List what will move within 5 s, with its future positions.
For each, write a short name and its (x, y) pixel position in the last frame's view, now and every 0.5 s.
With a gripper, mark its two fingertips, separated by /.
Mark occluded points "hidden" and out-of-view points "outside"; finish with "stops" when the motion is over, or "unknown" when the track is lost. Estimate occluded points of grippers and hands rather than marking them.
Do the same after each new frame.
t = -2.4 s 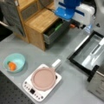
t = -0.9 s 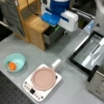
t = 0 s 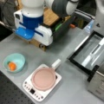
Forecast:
gripper: (28, 39)/(40, 46) (16, 47)/(29, 53) (11, 46)/(24, 53) (7, 45)/(18, 53) (2, 47)/(13, 56) (2, 48)/(13, 56) (5, 53)/(15, 61) (4, 54)/(14, 62) (5, 54)/(14, 62) (6, 56)/(15, 63) (7, 60)/(17, 65)

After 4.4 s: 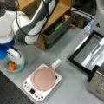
orange toy carrot: (12, 66) (12, 66) (12, 66) (12, 66) (12, 67) (12, 67) (13, 67) (14, 68) (14, 68) stops
turquoise bowl: (14, 63) (14, 63) (14, 63) (14, 63) (14, 64) (14, 64) (15, 64) (15, 64) (16, 64) stops
gripper: (6, 56)/(15, 63) (7, 59)/(17, 65) (6, 61)/(19, 65) (7, 63)/(20, 65) (7, 64)/(21, 63) (8, 63)/(22, 61) (9, 66)/(23, 63) (9, 67)/(23, 65) (9, 68)/(23, 65) stops

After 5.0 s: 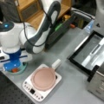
orange toy carrot: (15, 68) hidden hidden hidden hidden (13, 60) (14, 63) (16, 66) (24, 70) hidden hidden
turquoise bowl: (16, 64) (18, 63) (18, 64) (18, 64) (17, 65) stops
gripper: (10, 68)/(23, 65) (15, 69)/(24, 67) (19, 68)/(24, 67) (19, 68)/(24, 67) (14, 67)/(19, 66) (11, 64)/(16, 63) (13, 65)/(18, 65) (16, 68)/(20, 70) (24, 70)/(28, 73) (34, 74)/(38, 77) (38, 75)/(41, 78)

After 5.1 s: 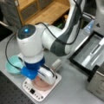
gripper: (38, 76)/(42, 79) (39, 76)/(43, 79) (36, 74)/(46, 81) (35, 74)/(46, 81) (29, 69)/(41, 77) (19, 62)/(30, 69) (9, 58)/(20, 65) (5, 56)/(16, 62) (3, 54)/(13, 59) (6, 59)/(15, 64) (6, 59)/(15, 64)

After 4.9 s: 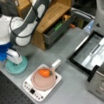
turquoise bowl: (16, 65) (16, 65) (16, 65) (17, 65) (17, 65) (18, 66) (18, 65) (18, 64) (20, 65) (25, 67) (33, 70)
gripper: (6, 60)/(15, 65) (6, 59)/(15, 64) (7, 59)/(16, 64) (9, 61)/(13, 63) (11, 62)/(11, 62) (11, 62)/(11, 62) (11, 60)/(11, 61) (11, 59)/(11, 59) (11, 60)/(12, 60) (17, 62)/(17, 62) (24, 65)/(25, 66)

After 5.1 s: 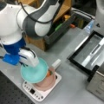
turquoise bowl: (34, 70) (42, 67) (50, 64) (57, 60) (64, 56) (70, 48) (76, 42) (83, 41) (92, 42) (100, 43) (102, 44)
gripper: (25, 65)/(26, 65) (34, 62)/(34, 62) (43, 59)/(43, 59) (48, 56)/(48, 56) (56, 49)/(56, 50) (62, 40)/(62, 40) (67, 33)/(68, 34) (76, 33)/(76, 34) (87, 35)/(87, 35) (93, 36)/(93, 37) (94, 37)/(95, 37)

